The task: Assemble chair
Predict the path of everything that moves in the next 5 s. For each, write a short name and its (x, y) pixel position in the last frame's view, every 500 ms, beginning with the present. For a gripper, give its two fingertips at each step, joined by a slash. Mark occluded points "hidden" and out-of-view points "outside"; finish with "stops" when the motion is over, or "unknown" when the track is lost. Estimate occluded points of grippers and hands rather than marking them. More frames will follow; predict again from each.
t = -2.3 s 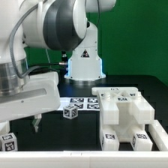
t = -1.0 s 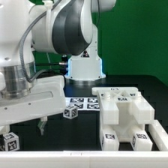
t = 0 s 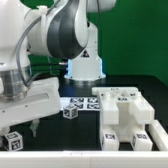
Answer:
white tagged cube nut: (14, 141) (20, 136) (43, 106) (57, 97) (85, 80) (102, 77) (126, 76) (133, 82) (139, 83) (137, 88) (138, 88)
gripper: (5, 145)/(29, 138) (12, 140)/(25, 137) (38, 103)/(52, 102) (43, 101)/(58, 100) (89, 73)/(104, 71) (97, 76)/(111, 75) (117, 73)/(131, 72) (127, 83)/(140, 82) (133, 83)/(146, 82) (131, 88)/(144, 87) (131, 88)/(145, 87)

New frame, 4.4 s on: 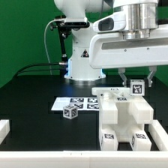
white tagged cube nut: (137, 88) (138, 88) (138, 88) (139, 89) (141, 89) (147, 89) (147, 90) (147, 90) (147, 89) (146, 89) (149, 89)
white chair assembly: (123, 118) (123, 118) (123, 119) (125, 119) (128, 119) (133, 119) (133, 119) (133, 119) (133, 119) (133, 119) (135, 119)
gripper: (131, 87)/(144, 87) (131, 88)/(145, 87) (131, 88)/(145, 87) (132, 88)/(145, 87) (136, 87)/(146, 88) (140, 87)/(148, 89) (136, 86)/(156, 89) (133, 87)/(162, 87) (130, 89)/(160, 86) (139, 88)/(152, 87) (143, 87)/(154, 88)

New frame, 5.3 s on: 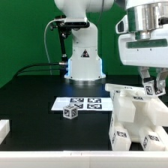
white tagged cube nut: (154, 89) (153, 89) (150, 90) (147, 90) (143, 91) (143, 91) (144, 91) (145, 91) (146, 92) (147, 93) (147, 93)
white chair assembly: (138, 118) (137, 119) (135, 120) (132, 120) (129, 121) (129, 121) (129, 121) (130, 121) (131, 122) stops
gripper: (150, 85)/(158, 87) (150, 86)/(155, 88) (138, 88)/(145, 89) (135, 87)/(150, 90) (131, 87)/(160, 88) (130, 94)/(160, 92) (136, 95)/(153, 94) (139, 94)/(151, 96) (142, 95)/(151, 97) (141, 94)/(158, 97) (134, 95)/(165, 95)

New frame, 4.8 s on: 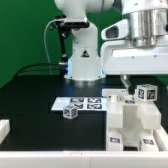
white tagged cube nut: (147, 93) (147, 93) (149, 93) (151, 93) (152, 94) (152, 94) (153, 94) (154, 94) (156, 94) (155, 94) (151, 94)
white chair assembly: (132, 122) (132, 122) (133, 122) (135, 123) (137, 123) (137, 123) (137, 123) (138, 122) (138, 122) (138, 122) (134, 123)
gripper: (134, 94)/(164, 95) (134, 95)/(165, 93) (139, 96)/(159, 95) (146, 95)/(159, 95) (147, 96)/(158, 97) (140, 95)/outside (139, 95)/outside (144, 96)/(165, 93) (150, 95)/(164, 95) (141, 95)/(154, 96) (138, 96)/(154, 97)

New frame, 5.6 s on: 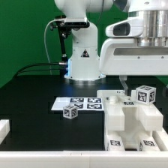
white tagged cube nut: (146, 95) (146, 95) (146, 95) (143, 94) (138, 93) (143, 95) (149, 96) (149, 96) (149, 96) (148, 96) (147, 96)
white chair assembly: (130, 124) (130, 124) (130, 124) (127, 122) (121, 119) (126, 120) (131, 121) stops
gripper: (131, 96)/(162, 96) (135, 97)/(157, 93) (140, 96)/(151, 95) (128, 95)/(142, 95) (131, 94)/(144, 96) (142, 96)/(150, 99) (137, 94)/(158, 101) (134, 94)/(166, 96) (131, 98)/(163, 97) (133, 98)/(159, 97) (140, 97)/(154, 98)

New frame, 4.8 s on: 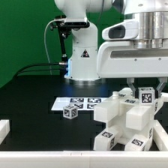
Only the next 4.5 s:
white tagged cube nut: (147, 96) (148, 96) (151, 97) (151, 97) (151, 97) (151, 97) (151, 97) (150, 98) (152, 98) (152, 98)
white chair assembly: (129, 121) (131, 121) (133, 121) (133, 121) (133, 121) (133, 121) (133, 121) (133, 121) (135, 121) (135, 121)
gripper: (139, 97)/(153, 97) (142, 97)/(154, 99) (145, 96)/(153, 99) (140, 96)/(166, 100) (138, 97)/outside (140, 99)/(164, 98) (143, 98)/(156, 98) (145, 98)/(156, 100) (142, 97)/(163, 100) (134, 99)/(166, 99)

